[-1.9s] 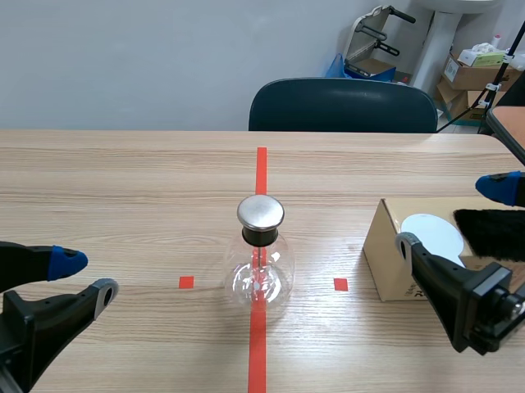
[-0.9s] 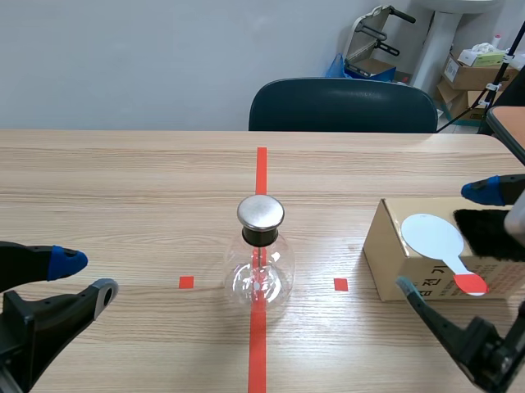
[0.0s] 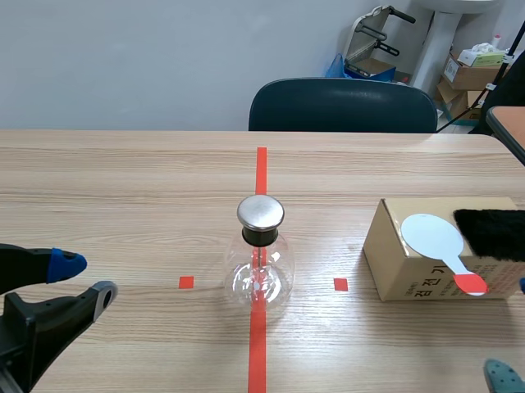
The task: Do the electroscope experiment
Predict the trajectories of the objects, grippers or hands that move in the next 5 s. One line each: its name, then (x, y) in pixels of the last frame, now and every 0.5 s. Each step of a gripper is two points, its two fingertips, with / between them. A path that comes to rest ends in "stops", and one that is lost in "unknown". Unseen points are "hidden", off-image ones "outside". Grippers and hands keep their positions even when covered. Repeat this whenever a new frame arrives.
robot's left gripper: (91, 269)/(115, 289) (117, 314)/(140, 349) (127, 316)/(139, 366) (125, 256)/(141, 299) (119, 239)/(138, 281) (119, 239)/(138, 281) (119, 238)/(138, 280) (103, 188)/(123, 227) stops
robot's right gripper: (492, 372)/outside (467, 338)/(499, 272) (448, 315)/(478, 248) (447, 309)/(483, 243) (446, 308)/(471, 253) (454, 293)/(468, 266) (459, 278)/(460, 278) stops

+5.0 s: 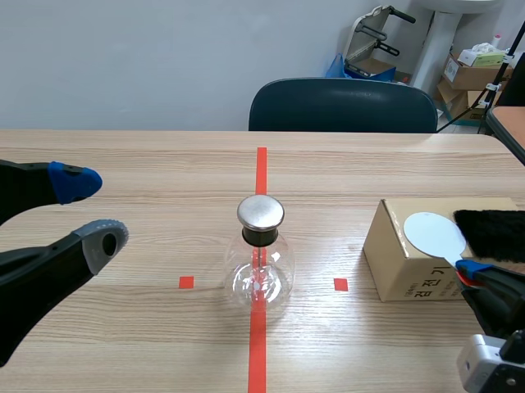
white paddle with red handle: (443, 246) (443, 246) (443, 246) (443, 246) (443, 244) (442, 240) (431, 210) (415, 182) (401, 175) (394, 182) (386, 189)
robot's left gripper: (101, 186)/(122, 225) (101, 186)/(122, 225) (105, 199)/(126, 239) (105, 199)/(126, 239) (105, 199)/(126, 239) (105, 197)/(127, 234) (112, 216)/(134, 258) (115, 230)/(135, 270) (145, 251)/(145, 251) (164, 266)/(164, 266) (191, 297)/(191, 297)
robot's right gripper: (462, 278)/(462, 277) (461, 278)/(462, 277) (461, 278)/(462, 277) (461, 278)/(462, 277) (461, 278)/(462, 277) (461, 275)/(461, 274) (464, 206)/(464, 205) (424, 206)/(424, 206) (398, 197)/(399, 196) (377, 206)/(377, 205) (382, 219)/(382, 218)

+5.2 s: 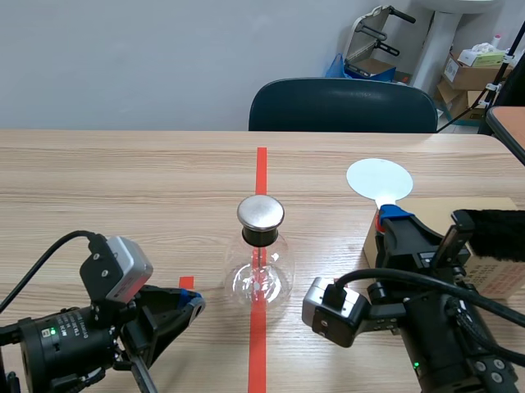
white paddle with red handle: (383, 192) (383, 192) (383, 192) (383, 192) (383, 192) (383, 192) (384, 192) (386, 192) (373, 194) (337, 201) (285, 217)
robot's left gripper: (203, 304)/(203, 304) (216, 307)/(216, 307) stops
robot's right gripper: (385, 220)/(385, 220) (386, 221)/(386, 220) (386, 221)/(386, 220) (386, 221)/(386, 220) (386, 221)/(386, 220) (386, 221)/(386, 220) (386, 221)/(387, 220) (388, 221)/(389, 220) (388, 221)/(389, 220) (341, 227)/(341, 226) (301, 247)/(301, 246)

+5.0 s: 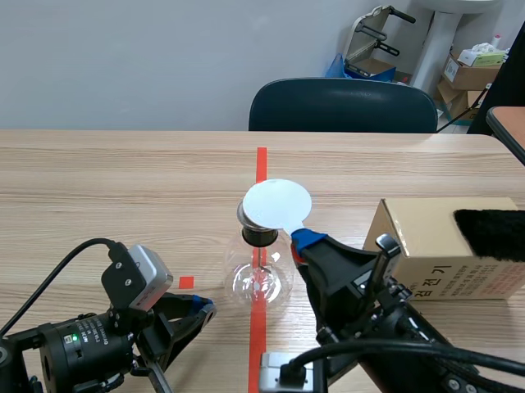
white paddle with red handle: (285, 217) (274, 222) (272, 224) (313, 213) (401, 192) (362, 200) (323, 208) (289, 215) (280, 219) (283, 221) (334, 211)
robot's right gripper: (301, 247)/(301, 246) (288, 255)/(288, 254) (288, 255)/(288, 254) (321, 237)/(321, 236) (402, 221)/(403, 220) (431, 222)/(432, 221) (360, 225)/(360, 224) (296, 250)/(296, 249) (291, 253)/(291, 252) (291, 253)/(291, 252) (340, 230)/(340, 229)

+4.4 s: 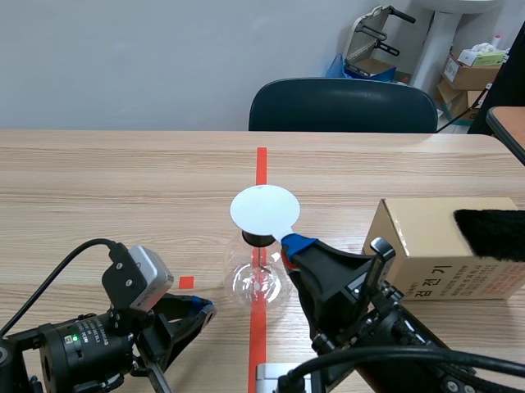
white paddle with red handle: (273, 223) (323, 213) (374, 203) (424, 192) (424, 192) (424, 192) (428, 190) (464, 177) (515, 182) (523, 218) (523, 236)
robot's left gripper: (214, 311)/(214, 311) (214, 311)/(214, 311) (214, 311)/(214, 311) (214, 311)/(214, 311) (214, 311)/(214, 311) (214, 311)/(214, 311) (214, 311)/(214, 311) (214, 313)/(214, 313) (184, 319)/(185, 320) (168, 334)/(182, 376) (163, 308)/(181, 355)
robot's right gripper: (291, 253)/(291, 252) (322, 236)/(323, 235) (402, 220)/(403, 219) (422, 221)/(422, 220) (422, 221)/(422, 220) (422, 221)/(422, 220) (422, 221)/(423, 220) (461, 210)/(462, 209) outside outside outside

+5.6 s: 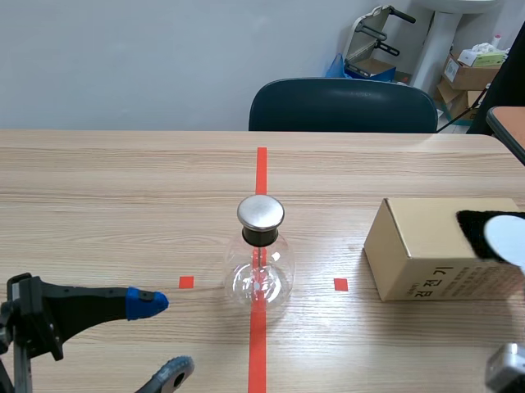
white paddle with red handle: (523, 250) (523, 240) (507, 249) (490, 258) (473, 267) (492, 264) (492, 265) (507, 261) (523, 252) (523, 244) (523, 246)
robot's right gripper: outside outside outside (513, 300)/(513, 299) (490, 304)/(491, 303) (502, 303)/(502, 302) (522, 302)/(523, 301) outside outside outside outside

